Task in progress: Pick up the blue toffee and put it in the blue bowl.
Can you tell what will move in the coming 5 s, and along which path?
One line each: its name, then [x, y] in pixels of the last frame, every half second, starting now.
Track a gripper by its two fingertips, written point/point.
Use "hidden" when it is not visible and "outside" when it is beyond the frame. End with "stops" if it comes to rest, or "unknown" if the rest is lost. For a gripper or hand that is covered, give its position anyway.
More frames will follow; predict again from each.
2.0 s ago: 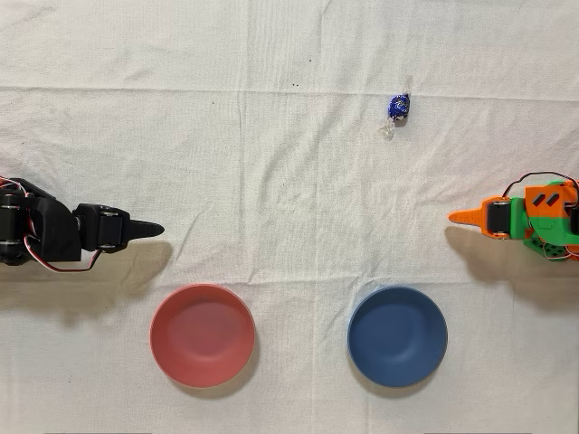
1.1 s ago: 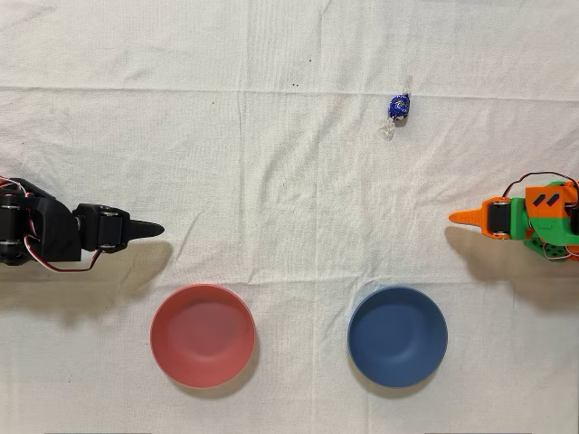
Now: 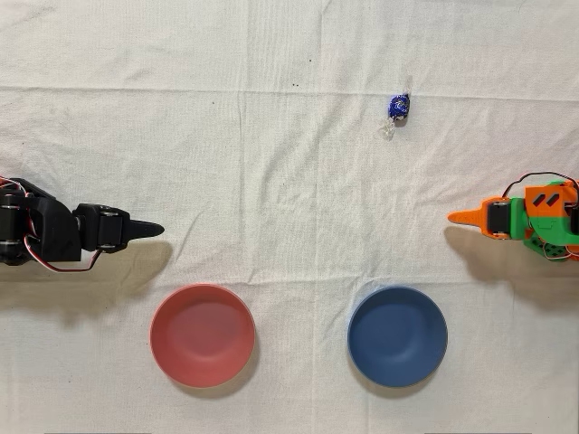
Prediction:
gripper: [441, 219]/[441, 219] [441, 227]/[441, 227] [436, 199]/[436, 199] [439, 134]/[439, 134] [428, 102]/[428, 102] [415, 95]/[424, 109] [414, 106]/[436, 133] [406, 103]/[429, 130] [395, 101]/[419, 128] [392, 108]/[418, 134] [388, 110]/[416, 137]

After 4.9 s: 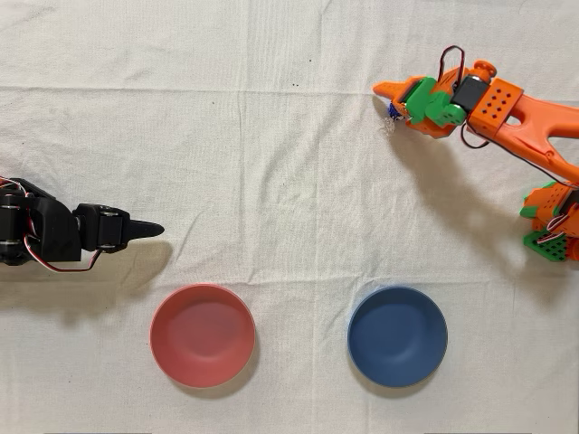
blue wrapped toffee: [399, 107] [400, 108] [402, 110] [408, 118] [408, 143] [398, 187] [392, 233] [404, 283] [417, 334] [410, 352] [394, 350]
gripper: [389, 112]/[417, 139] [386, 109]/[406, 128] [385, 107]/[396, 118] [394, 112]/[405, 121] [398, 128]/[408, 135] [381, 178]/[393, 180] [377, 254]/[387, 250] [397, 325]/[407, 317] [414, 367]/[424, 357] [401, 367]/[412, 358] [387, 371]/[398, 362]

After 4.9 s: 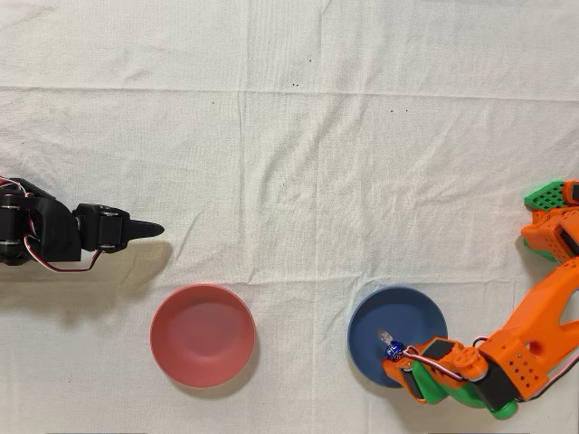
blue wrapped toffee: [395, 351] [387, 346] stops
gripper: [388, 370]/[399, 361] [394, 367]/[443, 337] [392, 344]/[439, 316] [390, 315]/[400, 308] [393, 251]/[393, 251] [436, 234]/[436, 234] [443, 225]/[443, 225] [443, 225]/[443, 225] [441, 219]/[441, 219] stops

